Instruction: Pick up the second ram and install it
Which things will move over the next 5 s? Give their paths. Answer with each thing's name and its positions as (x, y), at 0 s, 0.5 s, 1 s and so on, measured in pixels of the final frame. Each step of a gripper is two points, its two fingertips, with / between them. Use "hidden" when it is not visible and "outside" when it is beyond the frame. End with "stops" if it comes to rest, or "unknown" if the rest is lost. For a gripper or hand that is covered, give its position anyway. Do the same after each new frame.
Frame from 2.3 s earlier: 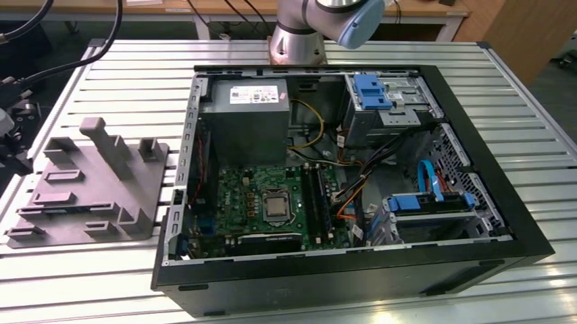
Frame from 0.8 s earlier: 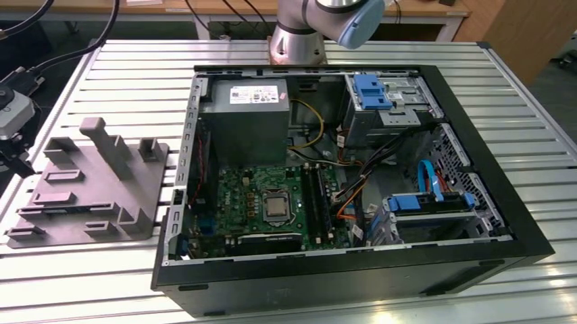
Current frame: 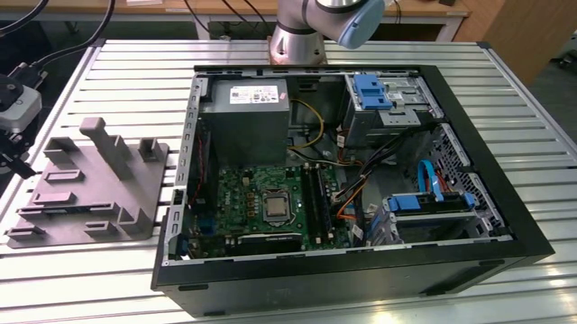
gripper: (33, 179)/(33, 179) (33, 180)/(33, 180) (33, 181)/(33, 181) (34, 182)/(33, 182) (35, 183)/(35, 184) (40, 185)/(39, 185) (41, 186)/(40, 186) (42, 187)/(41, 188) (42, 188)/(42, 188) (44, 189)/(44, 190) (46, 191)/(46, 191)

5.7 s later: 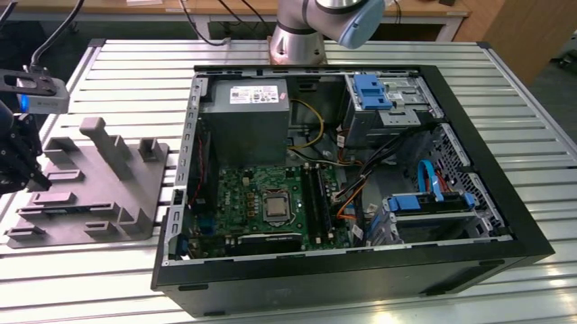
gripper: (47, 193)/(47, 193) (50, 194)/(50, 195) (54, 197)/(54, 198) (57, 199)/(57, 200) stops

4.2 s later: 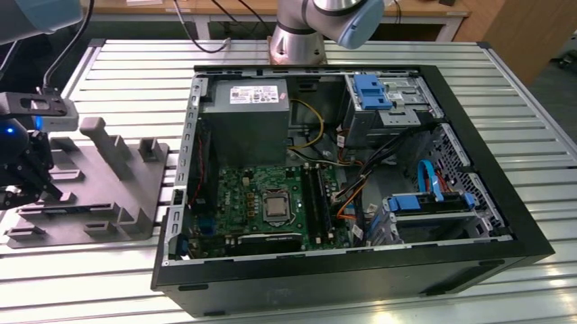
gripper: (59, 202)/(59, 203) (58, 203)/(58, 203) (58, 204)/(58, 204) (58, 205)/(58, 205) (59, 206)/(59, 207) (59, 207)/(59, 207) (60, 208)/(60, 208) (60, 209)/(60, 209) (61, 209)/(60, 209) (62, 205)/(59, 212) (64, 204)/(60, 216)

